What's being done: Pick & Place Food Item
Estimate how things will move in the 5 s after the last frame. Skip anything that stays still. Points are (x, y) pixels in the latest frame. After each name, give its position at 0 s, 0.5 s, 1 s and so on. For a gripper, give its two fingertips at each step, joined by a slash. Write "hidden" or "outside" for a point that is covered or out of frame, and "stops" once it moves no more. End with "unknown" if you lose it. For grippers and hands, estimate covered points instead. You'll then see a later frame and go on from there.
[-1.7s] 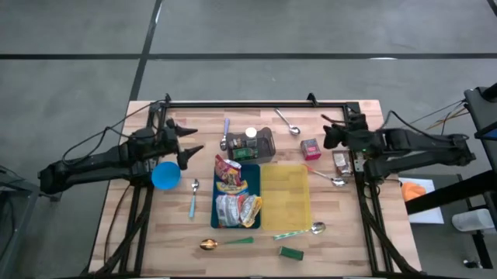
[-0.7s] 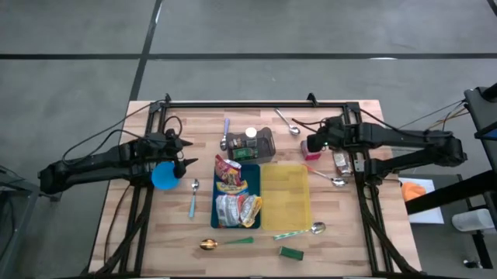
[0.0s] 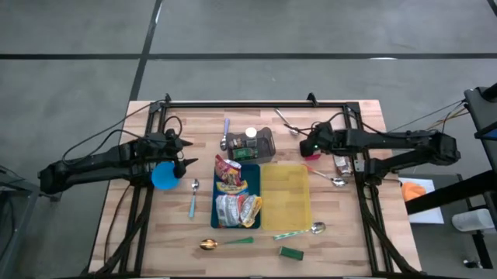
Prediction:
robot's right gripper: (306, 143)/(322, 139) (303, 146)/(319, 142) (302, 149)/(317, 145) (302, 151)/(317, 147) (301, 151)/(317, 147) (303, 150)/(314, 147) stops

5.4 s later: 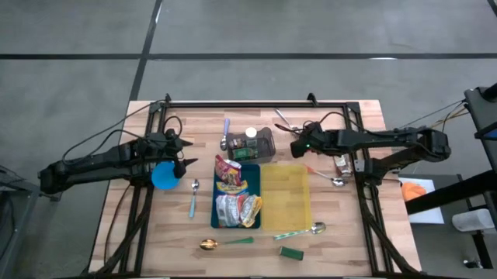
pink box: (304, 142) (294, 136) (282, 136) (269, 137) (264, 142) (261, 143) stops
robot's right gripper: (298, 142)/(309, 139) (287, 139)/(297, 133) (275, 138)/(283, 130) (264, 144)/(270, 133) (257, 149)/(260, 136) (255, 153)/(256, 138) (257, 153)/(258, 141) (258, 152)/(259, 140) (256, 151)/(259, 134) (285, 139)/(299, 127) (309, 154)/(327, 148)

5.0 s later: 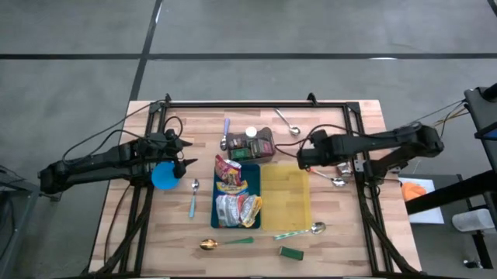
robot's right gripper: (309, 154)/(327, 148) (327, 168)/(340, 165) (331, 173)/(344, 170) (335, 169)/(348, 167) (337, 169)/(351, 168) (335, 170)/(349, 169) (335, 172)/(348, 171) (336, 172)/(349, 170) (337, 172)/(345, 171) (336, 171)/(343, 171) (334, 169)/(340, 169)

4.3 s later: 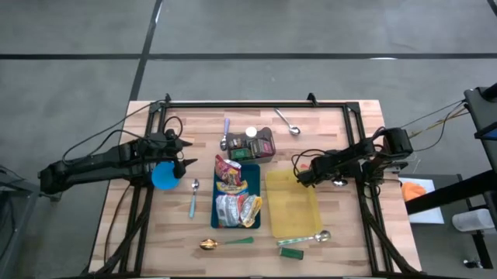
brown and silver snack packet: hidden hidden (340, 159) (340, 159) (340, 159) (340, 159) (340, 157) (339, 149) (320, 130) (287, 120) (255, 126)
robot's right gripper: (337, 172)/(344, 171) (335, 170)/(342, 170) (333, 164)/(339, 164) (333, 164)/(339, 164) (333, 164)/(339, 164) (334, 164)/(338, 164) (334, 164)/(338, 164) (333, 157)/(337, 156) (317, 140)/(321, 139) (288, 129)/(292, 128) (262, 134)/(265, 131)

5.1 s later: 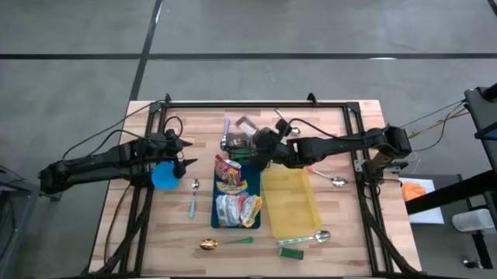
brown and silver snack packet: (248, 128) (246, 134) (243, 140) (241, 144) (241, 144) (241, 144) (239, 150) stops
robot's right gripper: (257, 138)/(259, 135) (248, 146)/(249, 142) (250, 150)/(252, 147) (251, 151)/(252, 148) (251, 152)/(252, 149) (251, 152)/(253, 147) (248, 152)/(252, 144) (249, 151)/(252, 143) (255, 151)/(258, 142) (259, 149)/(263, 140) (269, 144)/(274, 135)

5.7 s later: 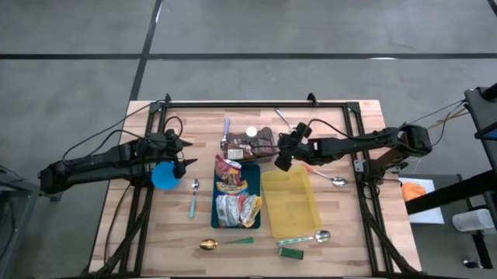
robot's right gripper: (279, 144)/(284, 136) (288, 143)/(294, 136) (287, 148)/(293, 141) (279, 176)/(282, 166) (272, 217)/(273, 206) (276, 237)/(277, 226) (287, 249)/(287, 237) (288, 259)/(288, 247) stops

